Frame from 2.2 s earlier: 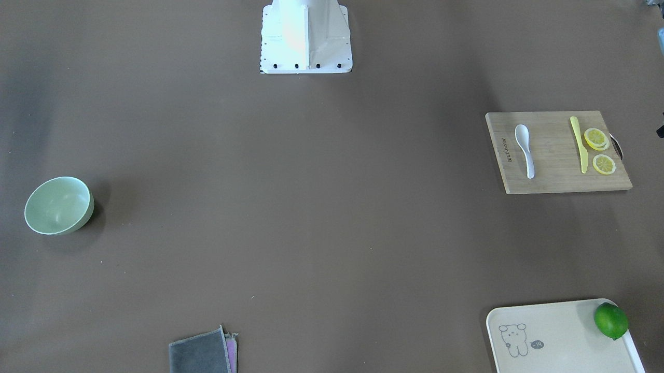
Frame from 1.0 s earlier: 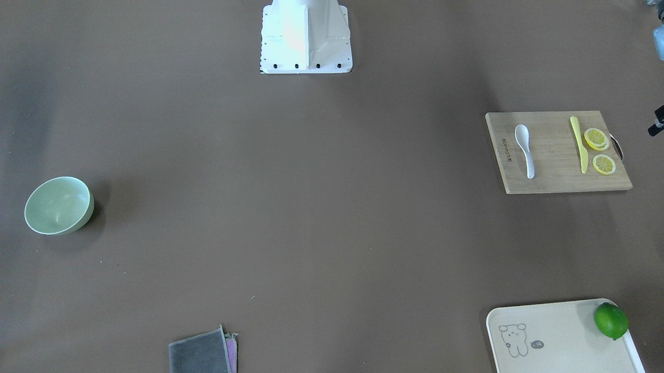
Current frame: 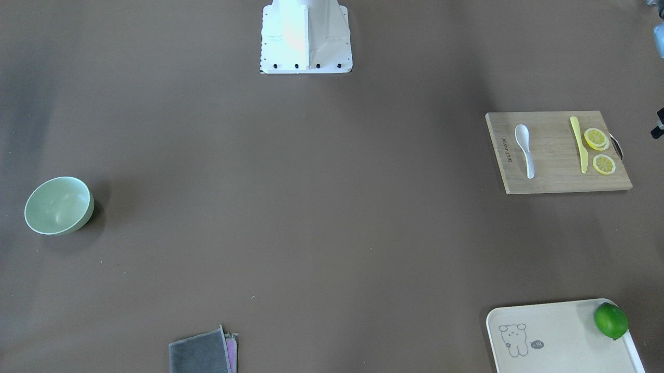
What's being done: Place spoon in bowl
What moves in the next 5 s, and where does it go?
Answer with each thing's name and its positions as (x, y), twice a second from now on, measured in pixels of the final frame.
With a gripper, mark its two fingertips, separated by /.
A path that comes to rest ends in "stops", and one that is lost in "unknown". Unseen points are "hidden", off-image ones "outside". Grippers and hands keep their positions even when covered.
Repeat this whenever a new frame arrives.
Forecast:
pale green bowl: (59, 205) (59, 205) (59, 205) (59, 205) (59, 205) (59, 205) (59, 205) (59, 205) (59, 205) (113, 191) (174, 175)
left gripper: outside outside outside outside outside outside (31, 200)/(8, 197) (35, 204)/(14, 203) (39, 208)/(20, 209) (92, 194)/(77, 194) (152, 177)/(143, 176)
right gripper: (654, 136)/(663, 143) (653, 136)/(663, 143) (651, 135)/(663, 142) (636, 137)/(657, 144) (604, 142)/(641, 148) (570, 145)/(606, 150) (547, 147)/(583, 151) (544, 147)/(579, 151) (540, 147)/(575, 151) (532, 148)/(561, 152) (523, 150)/(546, 153)

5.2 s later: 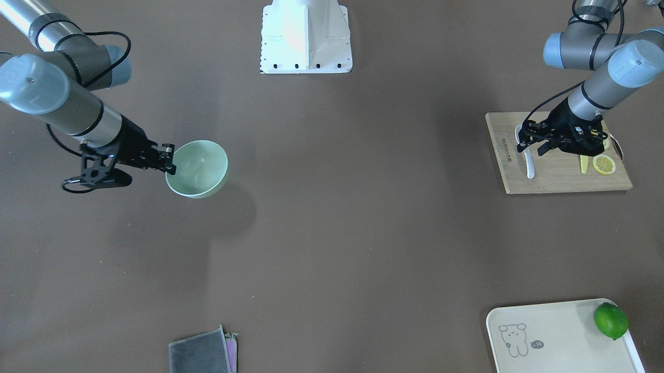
pale green bowl: (197, 169) (230, 155) (262, 141) (295, 127) (304, 127) (310, 128) stops
white spoon: (525, 149) (519, 151) (513, 153) (507, 154) (447, 148) (382, 141) (334, 124) (323, 126) (320, 132) (317, 138) (317, 138)
left gripper: (174, 171)/(167, 169) (208, 157)/(201, 155) (241, 143)/(234, 141) (274, 129)/(268, 127) (268, 135)/(255, 128) (259, 143)/(237, 131) (178, 168)/(154, 157) outside outside outside outside
right gripper: (520, 150)/(541, 153) (515, 153)/(532, 156) (510, 156)/(523, 158) (506, 158)/(514, 160) (445, 152)/(454, 154) (380, 145)/(389, 147) (331, 126)/(340, 127) (382, 129)/(402, 134) (454, 138)/(485, 147) (524, 146)/(566, 160) outside

